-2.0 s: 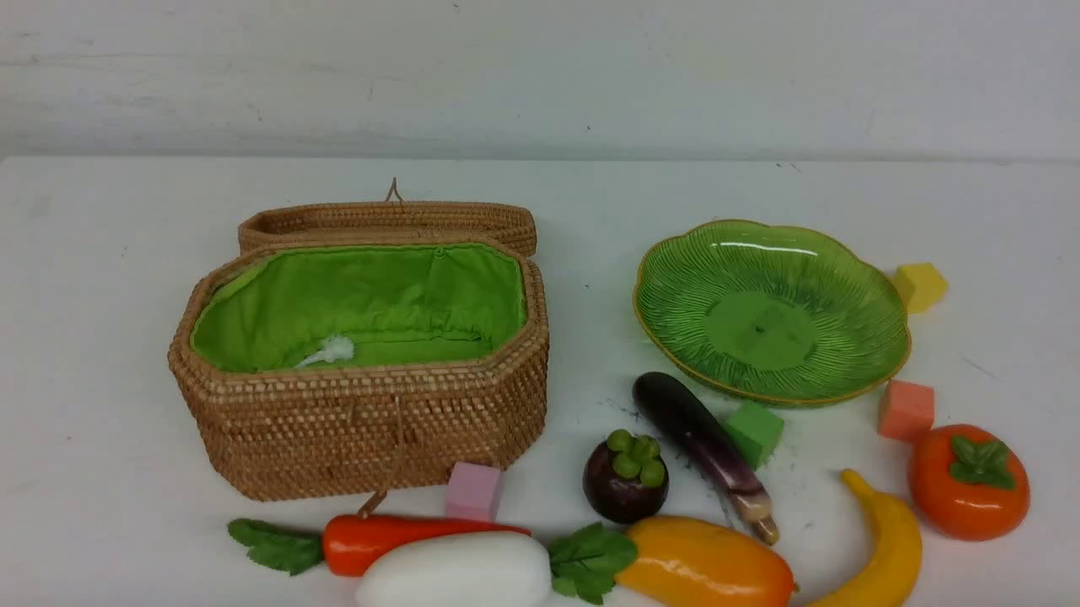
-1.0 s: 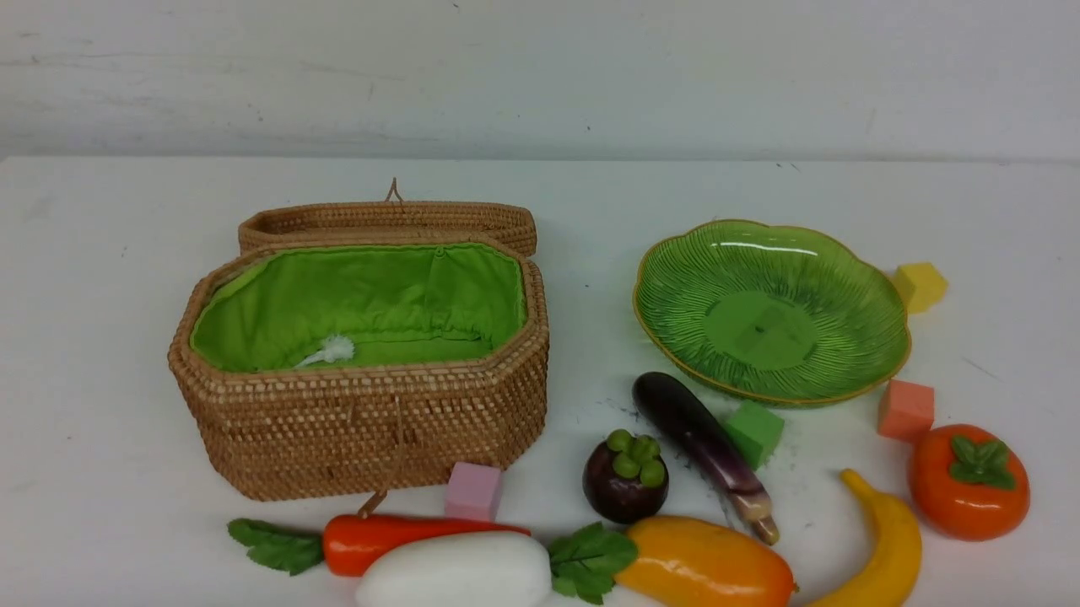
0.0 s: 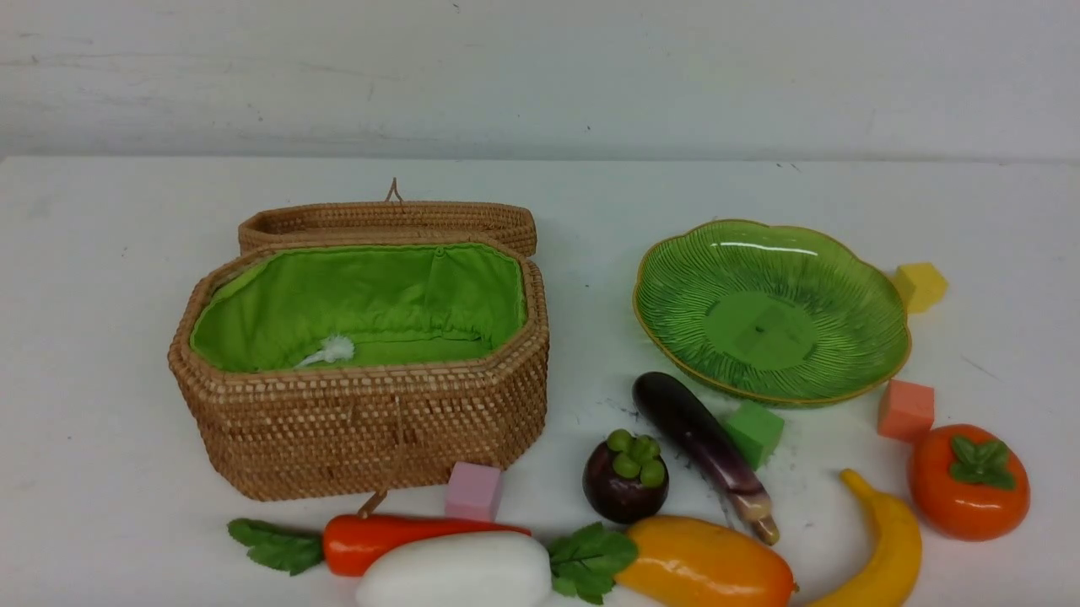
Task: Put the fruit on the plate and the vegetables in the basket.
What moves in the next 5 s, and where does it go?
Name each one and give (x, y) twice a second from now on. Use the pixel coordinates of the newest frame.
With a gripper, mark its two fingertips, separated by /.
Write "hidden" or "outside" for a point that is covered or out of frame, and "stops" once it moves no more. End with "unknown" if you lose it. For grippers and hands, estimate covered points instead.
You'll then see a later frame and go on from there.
white radish with green leaves: (486, 570) (486, 570) (486, 570) (486, 570) (486, 570) (486, 570) (478, 572) (487, 506) (470, 435) (425, 389) (381, 344)
robot's left gripper: outside outside outside outside (290, 515)/(320, 526) (464, 488)/(480, 568) (477, 537)/outside (464, 506)/(477, 578) (382, 268)/(399, 340) (324, 252)/(358, 303) (348, 275)/(407, 330)

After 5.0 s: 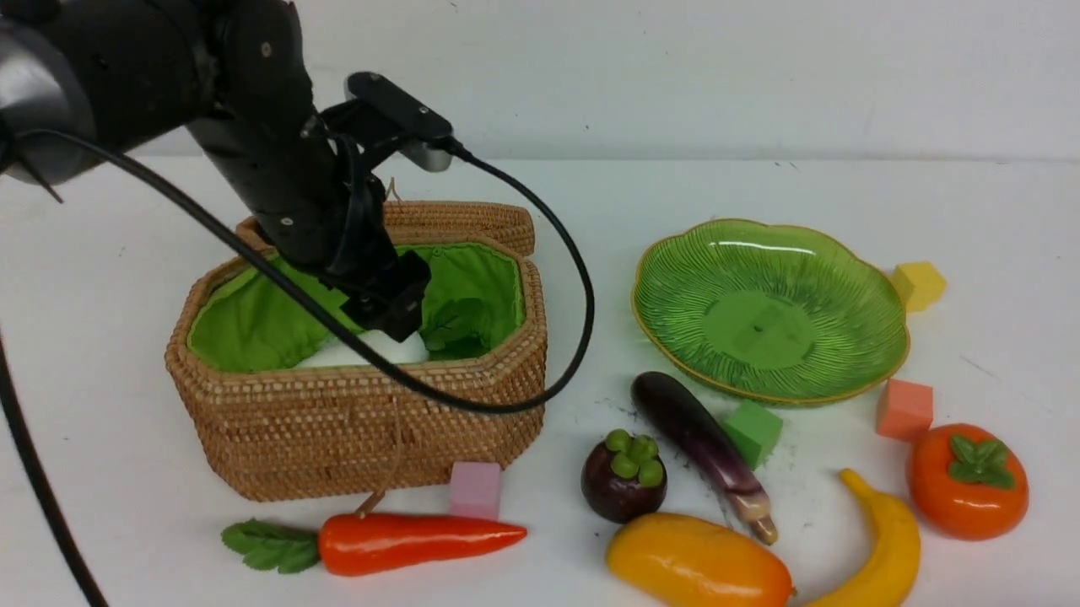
orange carrot with green leaves: (378, 543) (378, 543) (378, 543) (378, 543) (378, 543) (379, 547) (381, 568) (376, 553) (364, 376) (358, 270) hidden
robot's left gripper: (348, 275)/(407, 330) (400, 530)/(430, 579) (331, 474)/(360, 543) (430, 453)/(472, 504) (433, 568)/outside (413, 511)/(443, 576) (416, 541)/(443, 602) (390, 566)/outside (318, 194)/(346, 240) (373, 260)/(400, 301) (307, 204)/(376, 259)

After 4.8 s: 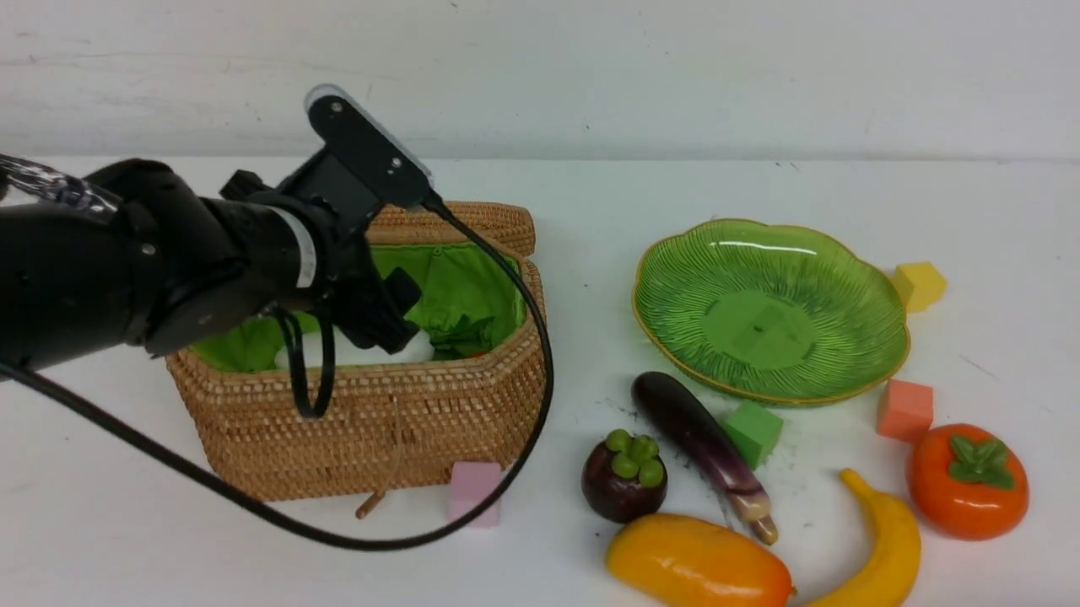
robot's left gripper: (344, 233)/(405, 293) (145, 257)/(183, 275) (61, 535)/(61, 535) outside outside outside outside outside outside outside outside

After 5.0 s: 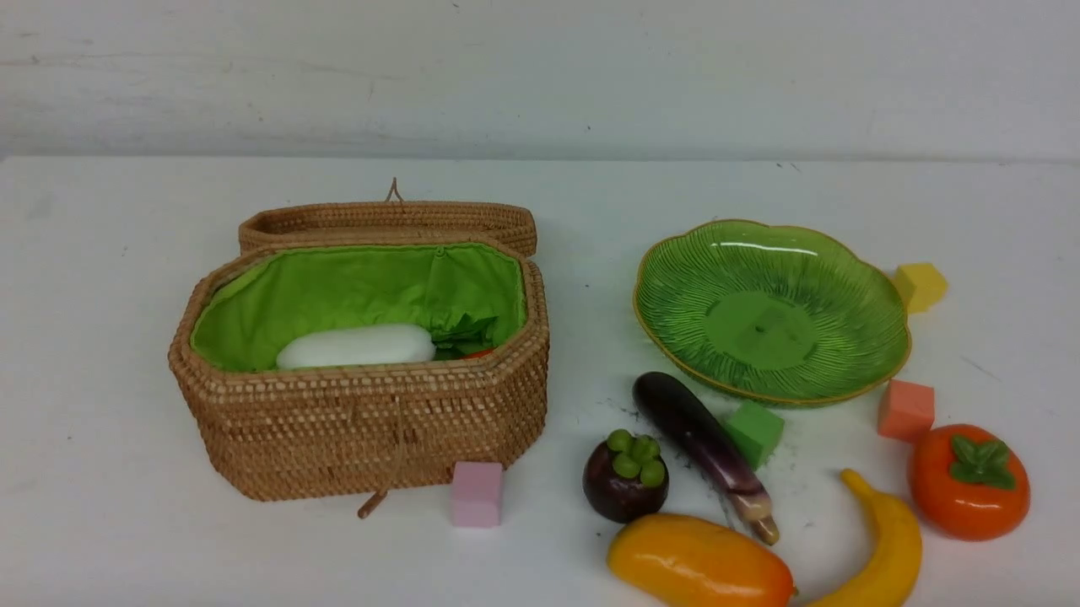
orange persimmon: (969, 482) (969, 482) (969, 482) (969, 482) (969, 482) (969, 482) (966, 481) (953, 474) (950, 389) (894, 244) (795, 263)
robot's right gripper: outside outside outside outside outside outside (1008, 456)/(1059, 483) (963, 465)/(1042, 510) (921, 459)/(975, 493) (916, 114)/(958, 151) (783, 258)/(826, 284)

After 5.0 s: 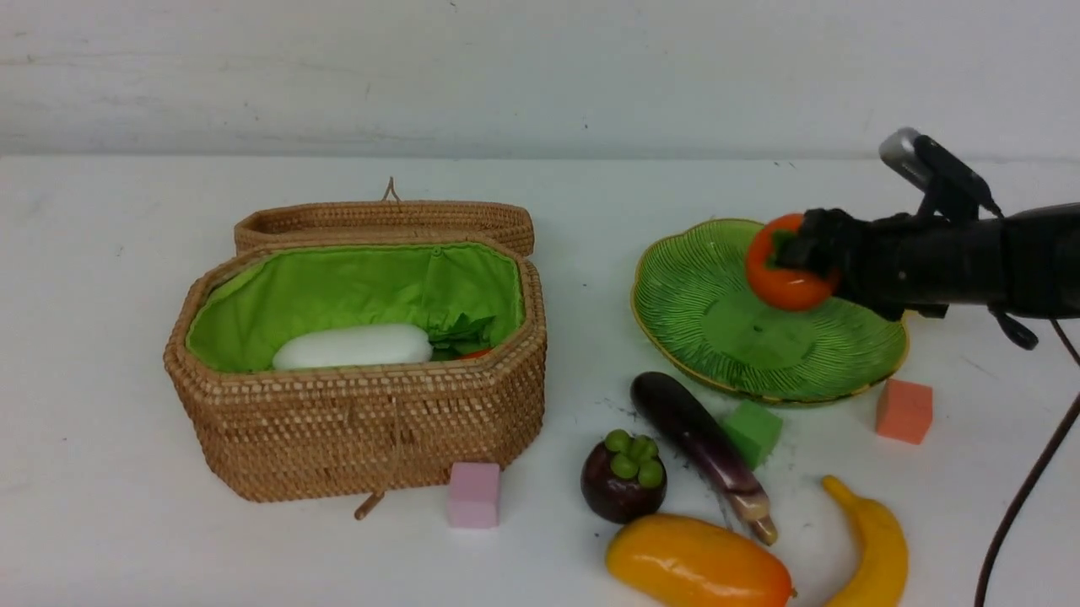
orange persimmon: (795, 263) (761, 292) (820, 293) (814, 297) (786, 298) (778, 296) (793, 299) (796, 300) (771, 290) stops
yellow banana: (872, 560) (872, 560) (872, 560) (872, 560) (876, 564) (921, 516) (911, 331) (849, 337) (810, 341) stops
robot's right gripper: (783, 258)/(826, 284) (791, 224)/(845, 249) (893, 457)/(956, 467) (907, 536)/(976, 565) (849, 562)/(908, 592) (902, 530)/(956, 546) (939, 244)/(985, 262) (851, 299)/(889, 311) (842, 271)/(918, 296) (775, 388)/(848, 380) (595, 412)/(667, 392)

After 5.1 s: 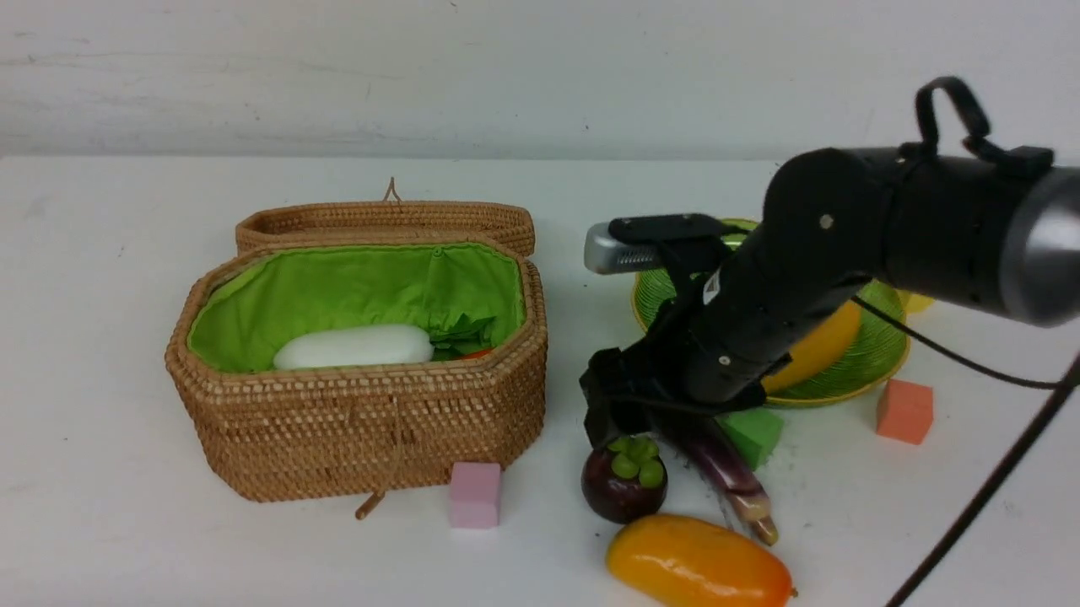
dark purple mangosteen: (626, 477) (614, 481) (627, 403) (702, 242) (688, 302) stops
purple eggplant: (704, 449) (704, 449) (704, 449) (704, 449) (703, 449) (702, 451) (700, 452) (662, 422) (476, 265) (379, 247) (340, 323)
robot's right gripper: (590, 434)/(666, 416) (576, 481)/(647, 468) (577, 404)/(644, 393) (666, 246)/(727, 257) (664, 282)/(735, 288) (632, 370)/(690, 351) (653, 430)/(707, 409) (659, 438)/(702, 419) (517, 172)/(562, 153) (364, 273)/(409, 240) (397, 238)/(448, 183)

